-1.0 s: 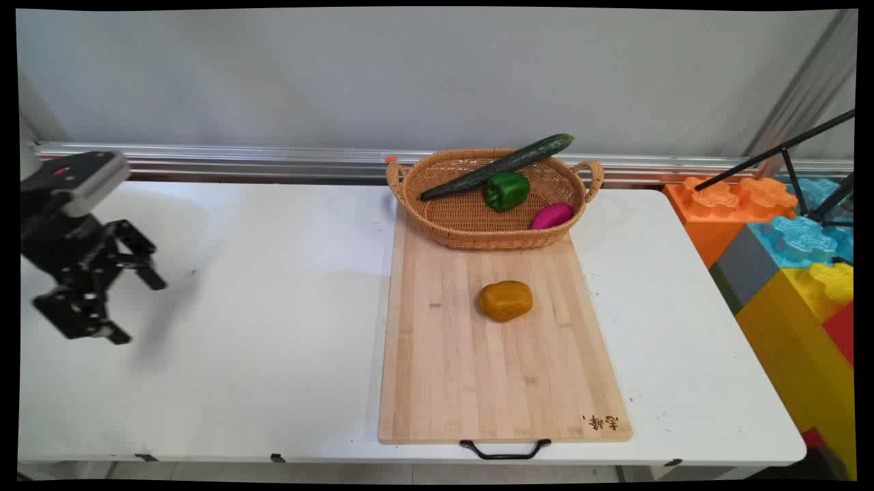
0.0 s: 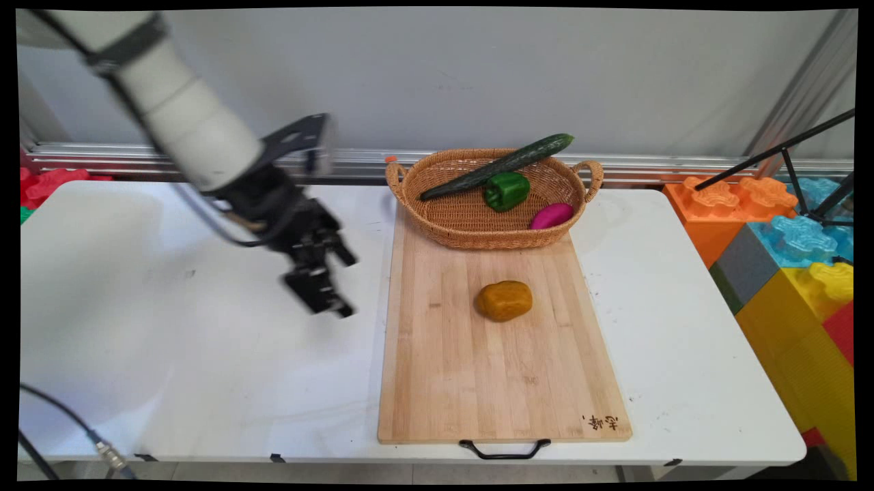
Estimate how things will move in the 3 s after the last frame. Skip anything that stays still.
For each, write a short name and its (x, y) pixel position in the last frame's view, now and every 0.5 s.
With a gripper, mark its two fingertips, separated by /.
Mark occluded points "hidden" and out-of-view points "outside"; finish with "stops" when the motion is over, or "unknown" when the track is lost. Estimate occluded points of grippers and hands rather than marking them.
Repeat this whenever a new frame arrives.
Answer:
yellow bell pepper: (505, 300) (505, 300) (505, 300) (505, 300) (507, 299) (522, 290) (525, 206)
black robot gripper: (354, 262)/(350, 314) (422, 250)/(432, 298) (468, 257)/(486, 303) (491, 273)/(509, 316) (505, 282)/(521, 316) (522, 276)/(537, 306) (528, 193)/(542, 221)

